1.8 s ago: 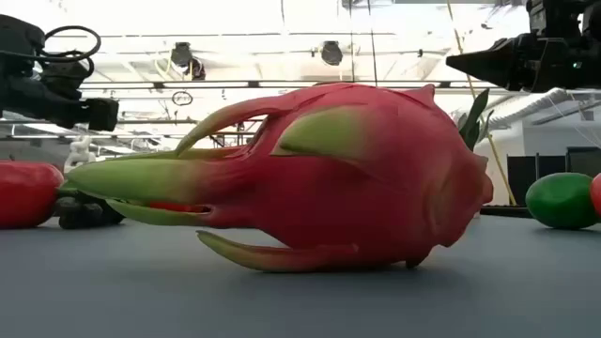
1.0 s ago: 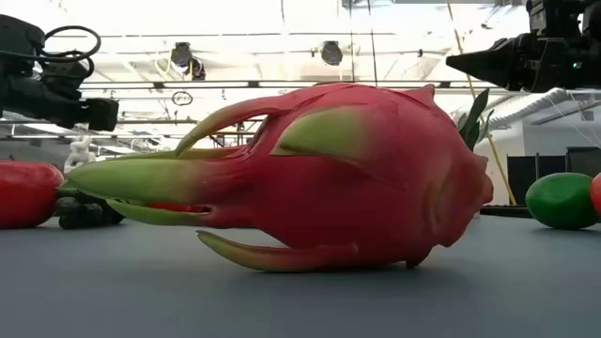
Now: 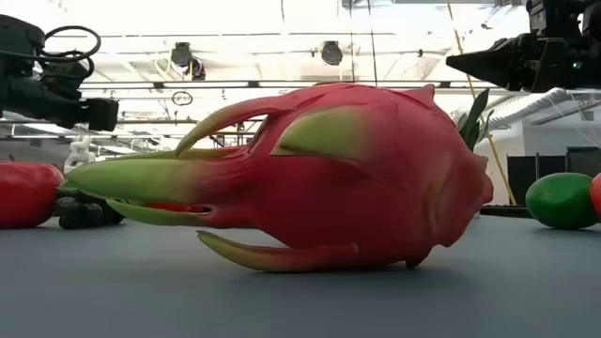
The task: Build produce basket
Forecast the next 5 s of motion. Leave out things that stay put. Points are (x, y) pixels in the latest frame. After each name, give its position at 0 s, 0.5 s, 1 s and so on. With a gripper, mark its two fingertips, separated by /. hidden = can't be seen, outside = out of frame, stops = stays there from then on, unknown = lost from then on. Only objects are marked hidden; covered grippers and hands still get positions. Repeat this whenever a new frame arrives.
robot's left gripper: (100, 119)/(118, 122) (100, 119)/(118, 122) (100, 119)/(118, 122) (108, 121)/(122, 106) (126, 125)/(137, 109) (144, 126)/(152, 111) (161, 129)/(158, 109) (157, 168)/(164, 151) (184, 109)/(182, 93) (191, 119)/(191, 107) (193, 114)/(189, 99)
robot's right gripper: (449, 73)/(449, 73) (448, 73)/(448, 73) (449, 59)/(449, 59) (448, 53)/(448, 53) (437, 65)/(437, 65) (409, 34)/(407, 40) (451, 79)/(453, 89) (412, 128)/(419, 135) (454, 167)/(460, 174) (463, 128)/(464, 140) (525, 156)/(506, 159)

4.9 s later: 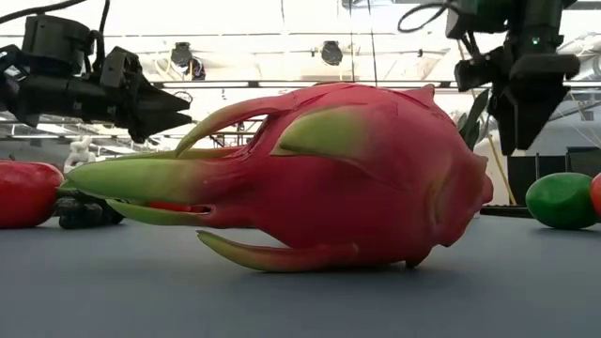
green avocado: (564, 201) (565, 200) (565, 200) (526, 170) (447, 101) (391, 38) (385, 40) (370, 47) (341, 57) (317, 71) (306, 88)
robot's left gripper: (193, 118)/(190, 105) (189, 102)/(177, 87) (186, 117)/(178, 108) (186, 118)/(181, 113) (190, 104)/(187, 96) (188, 101)/(183, 89) (188, 101)/(184, 89) (188, 104)/(184, 91) (187, 110)/(187, 99) (187, 114)/(189, 100) (186, 116)/(187, 102)
robot's right gripper: (519, 151)/(506, 155) (573, 168)/(535, 173) (595, 193)/(554, 192) (563, 207)/(538, 199) (422, 49)/(427, 60) (391, 39)/(398, 53) (388, 40)/(394, 54) (370, 51)/(375, 64) (338, 79)/(343, 87) (313, 68)/(318, 81) (307, 116)/(319, 121)

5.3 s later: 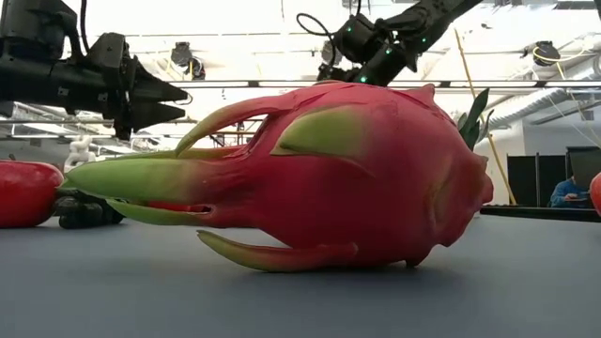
red tomato: (599, 196) (599, 196) (599, 196) (599, 196) (599, 196) (599, 196) (599, 196) (599, 196) (599, 196) (592, 197) (548, 166)
robot's left gripper: (186, 112)/(188, 96) (186, 109)/(189, 92) (191, 117)/(193, 104) (192, 122)/(191, 112) (204, 104)/(197, 92) (231, 66)/(226, 53) (272, 97)/(273, 90) (272, 92)/(272, 85) (270, 100)/(268, 95) stops
robot's right gripper: (309, 141)/(320, 145) (301, 130)/(313, 134) (297, 178)/(308, 178) (307, 188)/(319, 187) (331, 113)/(344, 115) (446, 84)/(449, 105) outside/(589, 128) outside outside outside outside

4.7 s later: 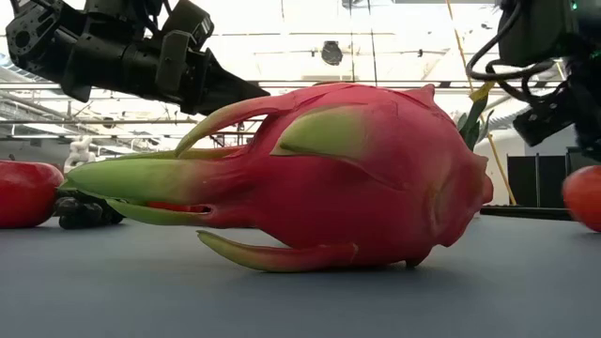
red tomato: (589, 198) (521, 145) (454, 91) (365, 88) hidden hidden hidden hidden hidden hidden hidden
robot's left gripper: (269, 102)/(269, 96) (269, 103)/(269, 96) (268, 103)/(270, 97) (268, 104)/(270, 98) (267, 112)/(269, 109) (266, 116)/(268, 113) (266, 116)/(268, 113) (265, 119)/(266, 116) (264, 118)/(264, 115) (271, 104)/(276, 100) (272, 100)/(276, 98)
robot's right gripper: outside outside (489, 115)/(486, 130) (352, 73)/(363, 83) (320, 165)/(334, 170) (322, 181)/(334, 184) (321, 173)/(330, 175) (316, 71)/(329, 88) (368, 110)/(372, 117) (460, 77)/(445, 107) outside

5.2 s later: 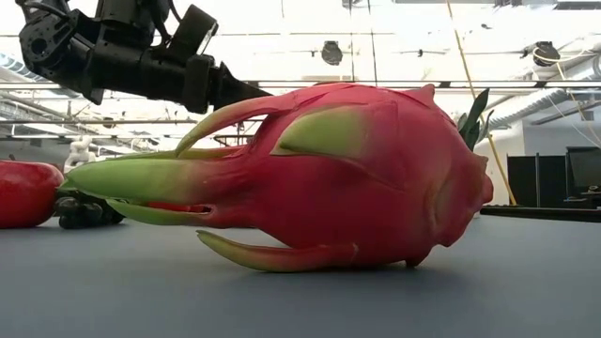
robot's left gripper: (273, 97)/(275, 99) (279, 90)/(281, 94) (276, 108)/(275, 111) (271, 124)/(270, 127) (271, 123)/(270, 125) (272, 121)/(272, 121) (275, 108)/(277, 105) (272, 120)/(274, 115) (270, 125)/(273, 119) (270, 124)/(272, 116) (260, 125)/(265, 120)
robot's right gripper: outside outside outside outside outside (581, 137)/(573, 156) (386, 50)/(387, 66) (334, 88)/(344, 92) (339, 153)/(347, 153) (328, 156)/(334, 155) (323, 152)/(330, 152)

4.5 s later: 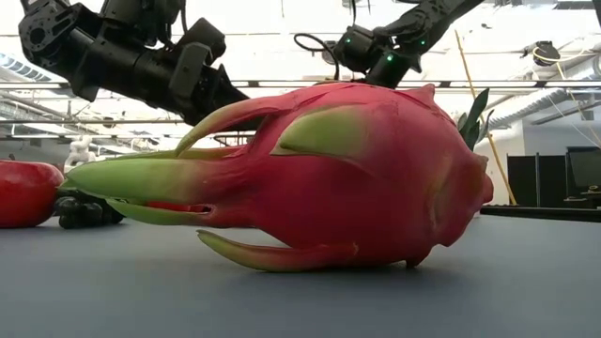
robot's left gripper: (270, 124)/(272, 116) (260, 125)/(265, 120) (238, 110)/(245, 106) (234, 106)/(242, 103) (235, 102)/(243, 99) (235, 103)/(242, 102) (241, 90)/(249, 86) (239, 46)/(237, 33) (250, 42)/(248, 29) (281, 27)/(274, 6) (285, 78)/(279, 62)
robot's right gripper: (328, 156)/(334, 155) (323, 152)/(330, 152) (333, 150)/(343, 145) (316, 104)/(321, 102) (305, 91)/(314, 93) (305, 110)/(315, 114) (293, 64)/(302, 71) (297, 13)/(300, 37) (392, 25)/(387, 55) outside (373, 24)/(374, 59)

